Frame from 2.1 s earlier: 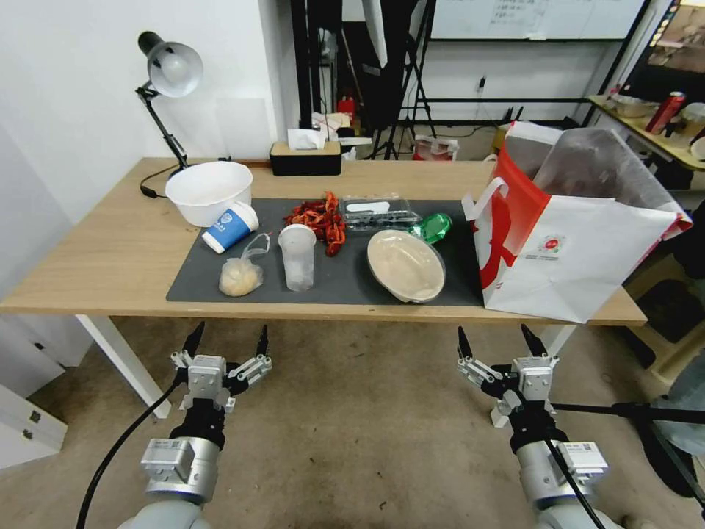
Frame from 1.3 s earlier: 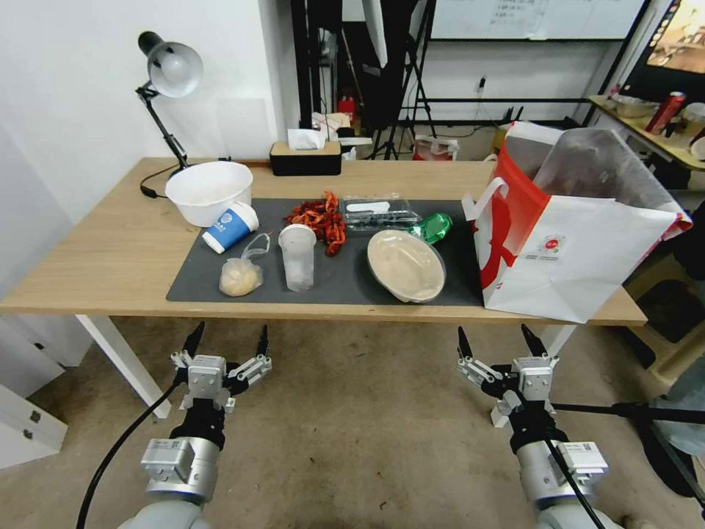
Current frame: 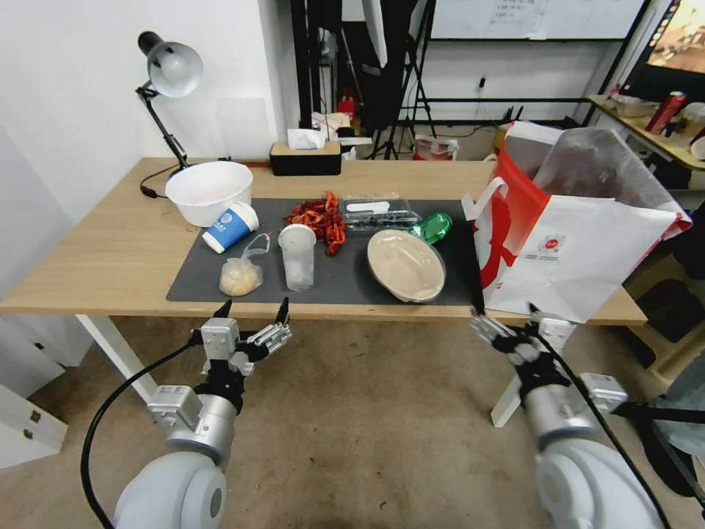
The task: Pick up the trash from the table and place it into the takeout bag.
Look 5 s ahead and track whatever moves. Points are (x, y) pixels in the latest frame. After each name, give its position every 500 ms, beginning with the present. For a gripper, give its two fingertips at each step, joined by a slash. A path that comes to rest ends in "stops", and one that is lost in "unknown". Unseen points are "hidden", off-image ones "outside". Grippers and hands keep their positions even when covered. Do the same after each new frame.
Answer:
beige oval paper bowl: (405, 266) (406, 266) (406, 266) (405, 266) (413, 253) (461, 184) (552, 132) (645, 116) hidden hidden hidden
robot's right gripper: (525, 302)/(473, 293) (471, 289)/(432, 277) (443, 296)/(414, 274) (435, 292)/(418, 277) (435, 288)/(432, 286) (464, 228)/(464, 227) (651, 131)/(650, 131) (688, 158)/(678, 155) (684, 157)/(641, 142) (574, 201)/(523, 193) (522, 293)/(471, 289)

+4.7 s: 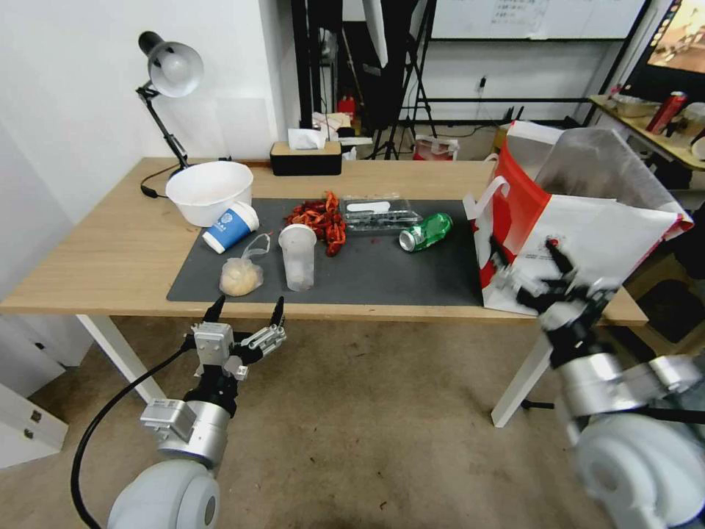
green soda can: (426, 231) (426, 231) (426, 231) (426, 231) (426, 231) (426, 231) (426, 231) (426, 231) (426, 231) (428, 226) (430, 217)
robot's left gripper: (227, 298)/(282, 299) (229, 297)/(285, 300) (230, 300)/(285, 303) (230, 300)/(285, 303) (230, 307)/(284, 309) (229, 308)/(283, 309) stops
robot's right gripper: (545, 242)/(492, 239) (508, 321)/(459, 317) (499, 325)/(450, 321) (474, 293)/(428, 289) (443, 256)/(400, 249) (432, 236)/(390, 228) (438, 237)/(397, 229) (437, 238)/(397, 229) (438, 238)/(399, 229) (433, 239)/(410, 234) (437, 233)/(414, 228)

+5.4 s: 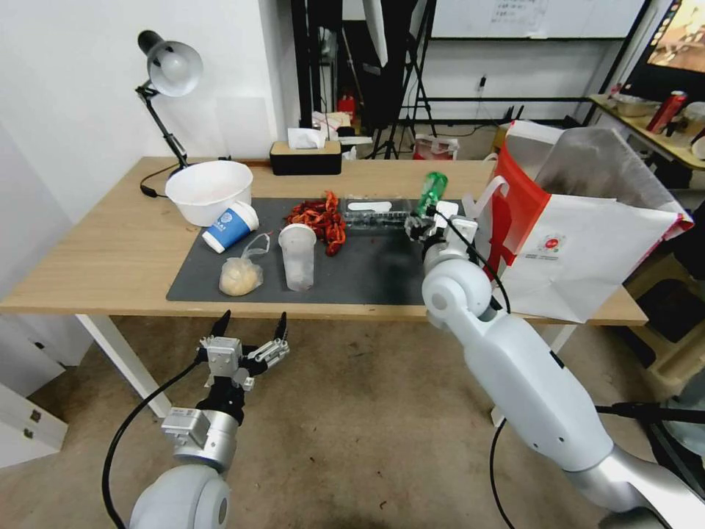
green soda can: (431, 198) (490, 127) (553, 102) (594, 129) hidden hidden hidden hidden hidden hidden hidden
robot's left gripper: (232, 312)/(285, 314) (234, 314)/(287, 317) (236, 314)/(289, 317) (237, 312)/(291, 315) (236, 311)/(291, 315) (238, 311)/(292, 316) (240, 311)/(294, 317) (239, 313)/(293, 320) (237, 307)/(289, 314) (217, 284)/(264, 283) (213, 279)/(257, 279)
robot's right gripper: (438, 217)/(415, 212) (450, 146)/(424, 142) (587, 123)/(551, 120) (618, 165)/(559, 159) (568, 141)/(515, 129) (534, 219)/(472, 224) (541, 321)/(481, 319) stops

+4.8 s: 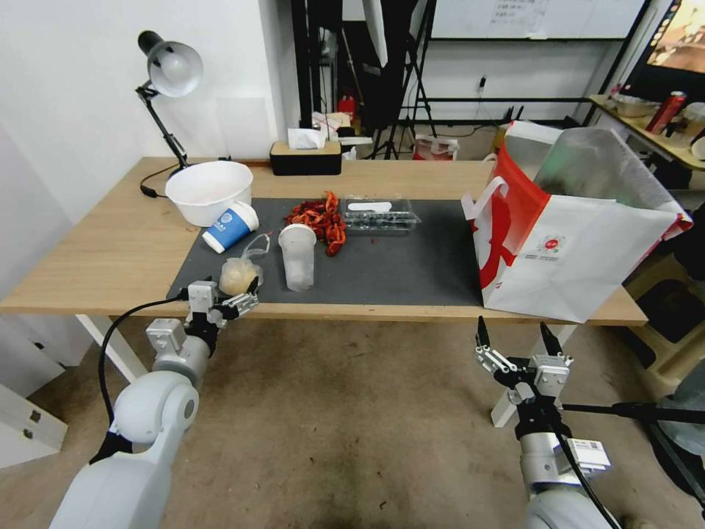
small plastic bag with bun: (241, 273) (241, 273) (236, 266) (239, 240) (273, 198) (338, 175) (410, 149) (512, 124) (552, 142) (560, 152) (565, 156)
robot's left gripper: (213, 279)/(258, 278) (219, 279)/(258, 278) (231, 275)/(246, 275) (237, 245)/(239, 246) (281, 198)/(283, 199) (347, 182)/(349, 183) (409, 151)/(411, 152) (514, 128)/(515, 129) (547, 156)/(548, 158) (560, 168)/(561, 170) (564, 154)/(565, 155)
robot's right gripper: (539, 323)/(481, 318) (539, 323)/(481, 318) (539, 324)/(482, 319) (540, 326)/(482, 320) (541, 325)/(483, 319) (547, 325)/(489, 318) (550, 327)/(492, 318) stops

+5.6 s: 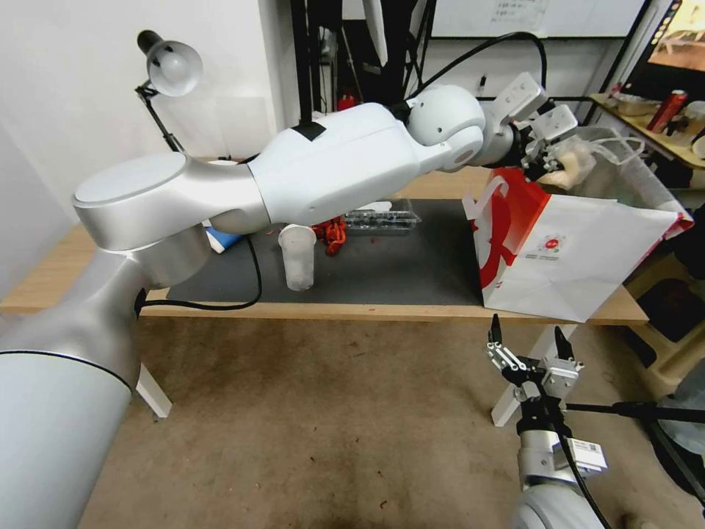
robot's left gripper: (561, 164)/(563, 167) (557, 145)/(577, 172) (538, 83)/(589, 117) (449, 67)/(508, 76) (388, 98)/(436, 104) (318, 132)/(363, 143) (264, 181)/(310, 193) (233, 237)/(281, 248) (219, 268)/(268, 278) (204, 307)/(253, 312) (207, 300)/(256, 306)
robot's right gripper: (553, 327)/(495, 316) (554, 328)/(496, 317) (555, 327)/(497, 315) (555, 327)/(496, 316) (552, 328)/(494, 317) (548, 328)/(490, 318) (542, 329)/(484, 320) (543, 330)/(485, 321) (538, 324)/(481, 316) stops

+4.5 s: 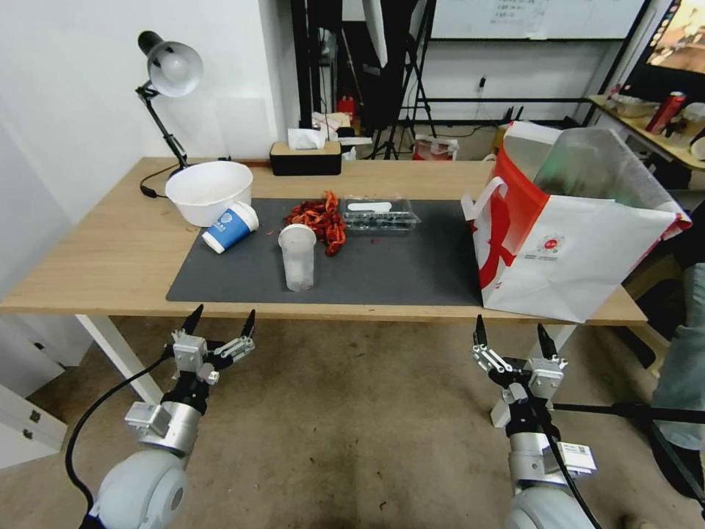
translucent plastic cup with lid: (297, 257) (297, 257) (297, 257) (298, 257) (299, 256) (300, 255) (303, 248) (316, 213) (390, 151) (498, 98) (568, 90)
robot's left gripper: (204, 307)/(253, 312) (207, 300)/(256, 306) (246, 276)/(293, 282) (256, 278)/(300, 276) (273, 267)/(315, 264) (284, 269)/(321, 268) (289, 274)/(313, 273) (303, 235)/(326, 238) (362, 171)/(385, 182) (474, 122)/(500, 138) (553, 126)/(580, 146)

